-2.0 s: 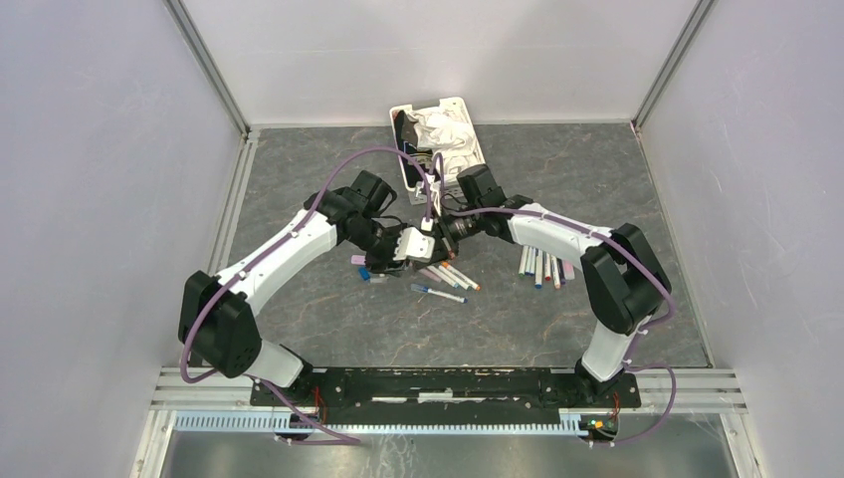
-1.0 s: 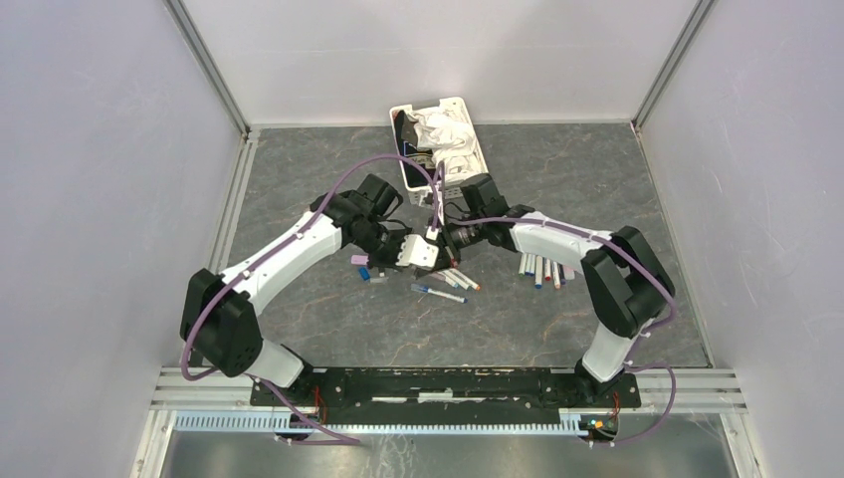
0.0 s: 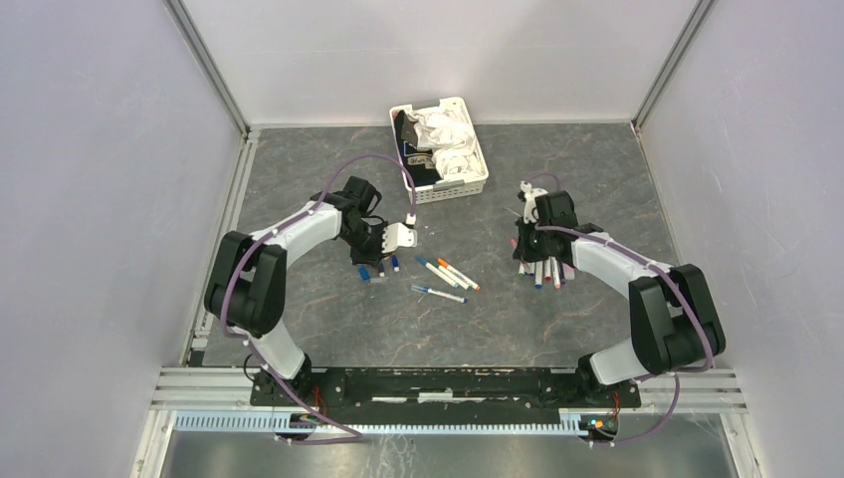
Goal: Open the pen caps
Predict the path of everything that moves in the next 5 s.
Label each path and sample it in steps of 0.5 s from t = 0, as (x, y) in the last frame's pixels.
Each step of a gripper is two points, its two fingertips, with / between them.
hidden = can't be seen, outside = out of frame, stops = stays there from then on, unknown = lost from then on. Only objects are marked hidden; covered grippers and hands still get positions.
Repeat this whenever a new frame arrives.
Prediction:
white marker with orange tip: (459, 273) (459, 273) (459, 273) (459, 273) (459, 273) (459, 273) (459, 273) (459, 272) (453, 266) (443, 259) (430, 270)
orange pen cap: (443, 263) (443, 263) (443, 263) (443, 263) (443, 263) (443, 263) (444, 261) (444, 259) (437, 254) (424, 247) (412, 258)
robot's left gripper: (378, 262)/(378, 264) (380, 255)/(380, 269) (381, 215)/(387, 247) (354, 185)/(372, 216) (322, 171)/(349, 197) (320, 168)/(349, 194) (335, 176)/(361, 201) (342, 182)/(366, 208) (348, 193)/(367, 222) (375, 219)/(380, 253) (388, 232)/(385, 268)
robot's right gripper: (518, 254)/(518, 254) (532, 249)/(535, 249) (530, 248)/(537, 248) (475, 243)/(482, 239) (456, 268)/(461, 264) (453, 268)/(459, 262) (458, 274)/(462, 270) (459, 272)/(461, 270) (461, 268)/(463, 267) (440, 260)/(441, 259) (432, 272)/(432, 271)

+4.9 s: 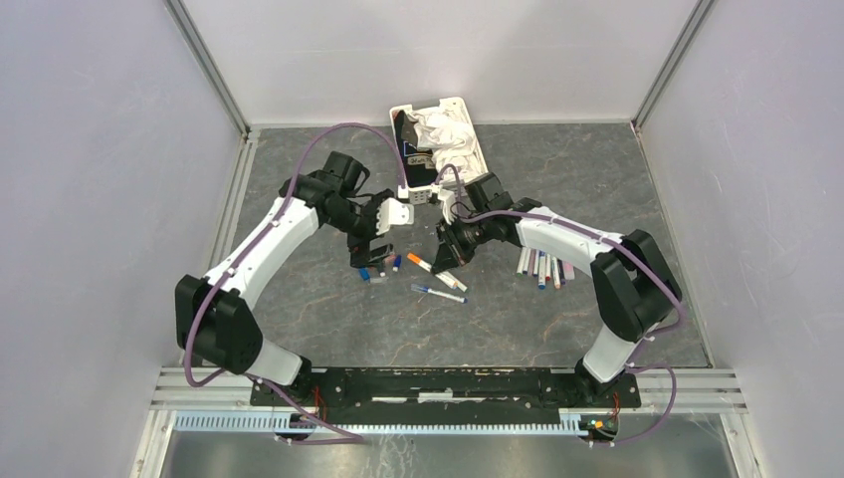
white marker with orange tip: (431, 269) (421, 277) (419, 281) (419, 283) (423, 284) (447, 282) (487, 269) (506, 259) stops
orange pen cap: (413, 257) (402, 265) hidden hidden hidden hidden hidden (374, 271) stops
robot's left gripper: (386, 230)/(385, 266) (395, 245)/(386, 280) (400, 262)/(394, 280) (398, 275)/(398, 275) (398, 275)/(398, 275) (379, 249)/(379, 249) (376, 257)/(376, 257) (382, 257)/(381, 270) (391, 213)/(394, 247) (378, 176)/(392, 212) (380, 197)/(392, 231)
robot's right gripper: (432, 270)/(433, 269) (423, 277)/(423, 276) (417, 277)/(418, 277) (414, 280)/(415, 279) (405, 282)/(405, 282) (436, 287)/(436, 287) (481, 254)/(481, 254) (505, 250)/(508, 250) (498, 247)/(511, 246) (454, 257)/(461, 252) (448, 273)/(453, 270)

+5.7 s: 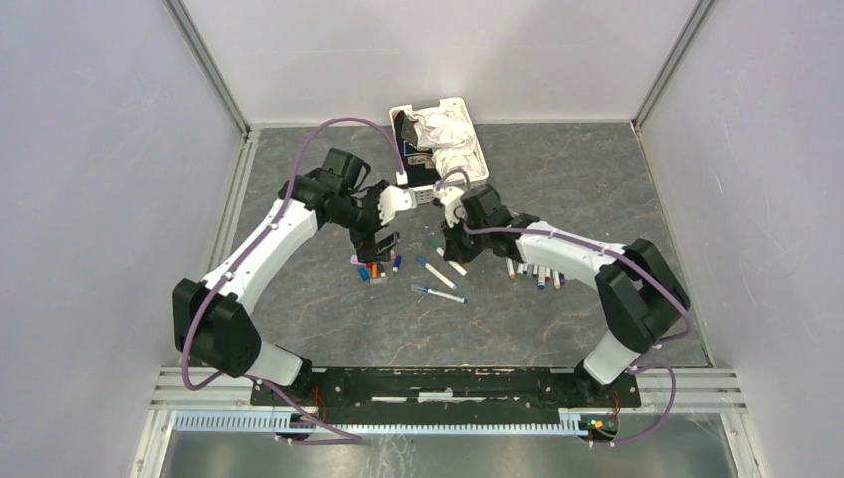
white marker with orange tip: (509, 260) (509, 260) (509, 260) (509, 260) (509, 260) (509, 260) (508, 260) (508, 260) (494, 254) (491, 252) hidden
white marker with green tip: (450, 260) (424, 276) (422, 277) (421, 279) (442, 292) (472, 273) (492, 255) (511, 244) (513, 251) (513, 254) hidden
green pen cap: (435, 247) (406, 265) hidden hidden hidden hidden hidden (361, 273) stops
robot's left gripper: (385, 224)/(391, 258) (401, 244)/(397, 279) (400, 264)/(397, 277) (397, 275)/(396, 277) (380, 260)/(380, 261) (365, 254)/(365, 256) (372, 259)/(373, 267) (377, 238)/(381, 264) (379, 200)/(391, 230) (374, 203)/(388, 232) (362, 193)/(379, 222)
robot's right gripper: (447, 255)/(447, 255) (420, 272)/(420, 272) (415, 274)/(415, 274) (407, 280)/(408, 278) (421, 281)/(421, 281) (466, 270)/(466, 270) (499, 233)/(499, 233) (511, 237)/(511, 237) (508, 241)/(519, 240) (489, 233)/(509, 228) (438, 275)/(448, 264)

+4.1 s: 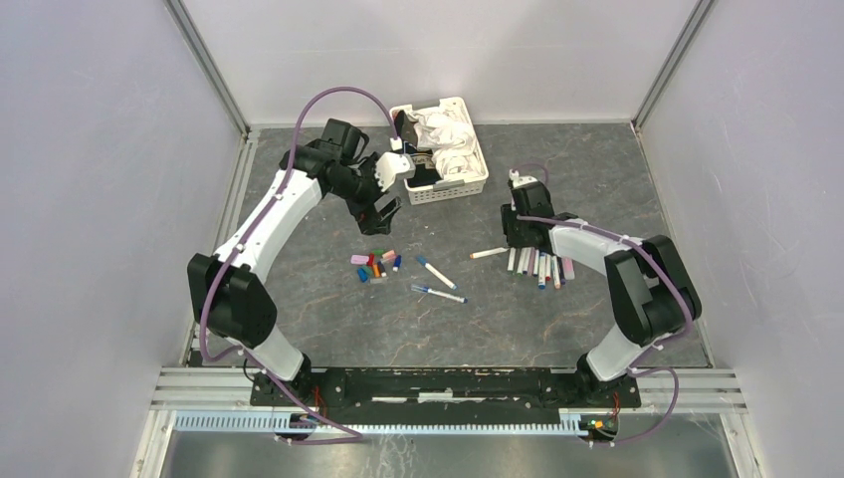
white marker with blue tip: (437, 272) (437, 272) (437, 272) (439, 269) (410, 258) (410, 275) (410, 278) (416, 281) (446, 285) (483, 267) (505, 260)
blue pen cap: (421, 259) (421, 259) (421, 259) (421, 259) (390, 247) (392, 267) hidden hidden hidden hidden (368, 267)
robot's left gripper: (378, 201)/(390, 231) (372, 199)/(387, 229) (356, 192)/(374, 220) (359, 219)/(372, 247) (384, 240)/(381, 274) (391, 265)/(388, 277) (389, 273)/(388, 276) (391, 274)/(390, 277) (366, 242)/(365, 245) (372, 258)/(372, 261) (380, 256)/(380, 265)
robot's right gripper: (507, 239)/(521, 238) (467, 242)/(485, 233) (437, 280)/(447, 268) (442, 271)/(442, 271) (414, 258)/(414, 258) (411, 274)/(411, 274) (407, 278)/(408, 274) (396, 276)/(397, 275) (425, 293)/(425, 293) (479, 250)/(479, 250) (501, 241)/(501, 241)

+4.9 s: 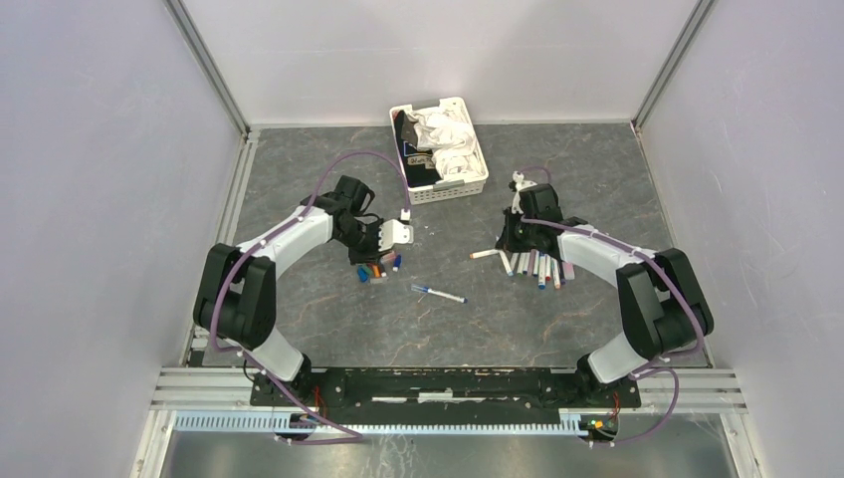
slim white pen with clear blue cap: (439, 293) (439, 293) (439, 293) (439, 293) (441, 295) (430, 296) (423, 289) (426, 280) (430, 271) (436, 272) (423, 276)
robot's left gripper: (379, 259)/(379, 263) (380, 239)/(382, 271) (374, 196)/(385, 229) (350, 181)/(370, 213) (347, 193)/(366, 225) (365, 233)/(371, 269) (396, 262)/(392, 295) (407, 270)/(404, 290) (411, 283)/(410, 288) (410, 283)/(403, 303) (389, 239)/(390, 266)
robot's right gripper: (501, 245)/(501, 245) (507, 239)/(511, 239) (499, 234)/(512, 234) (436, 285)/(446, 272) (436, 294)/(437, 292) (432, 295)/(432, 295) (417, 292)/(417, 292) (417, 280)/(417, 280) (428, 266)/(428, 266) (431, 266)/(431, 266) (425, 274)/(425, 274)

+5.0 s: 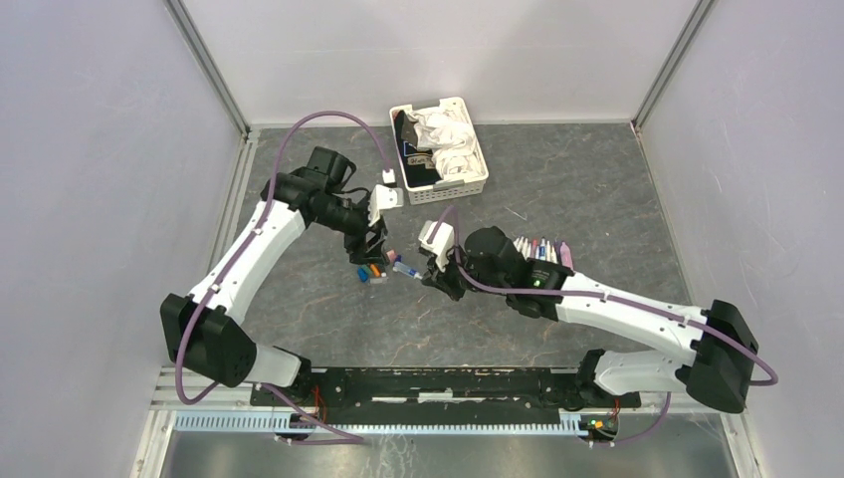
slim white pen with clear blue cap: (422, 276) (425, 273) (423, 269) (417, 272) (410, 279) (409, 284) (410, 290) (411, 293) (407, 289) stops
robot's left gripper: (389, 236)/(390, 263) (393, 248)/(392, 275) (406, 256)/(405, 274) (401, 273)/(401, 277) (395, 279)/(394, 283) (397, 283)/(396, 287) (397, 281)/(390, 300) (387, 261)/(379, 287) (389, 279)/(386, 287) stops
robot's right gripper: (425, 275)/(425, 275) (426, 274)/(426, 274) (412, 263)/(412, 263) (408, 276)/(416, 254) (422, 284)/(431, 260) (401, 295)/(402, 284) (396, 296)/(396, 296) (402, 303)/(402, 302) (397, 299)/(397, 298) (393, 303)/(395, 296) (386, 304)/(386, 303)

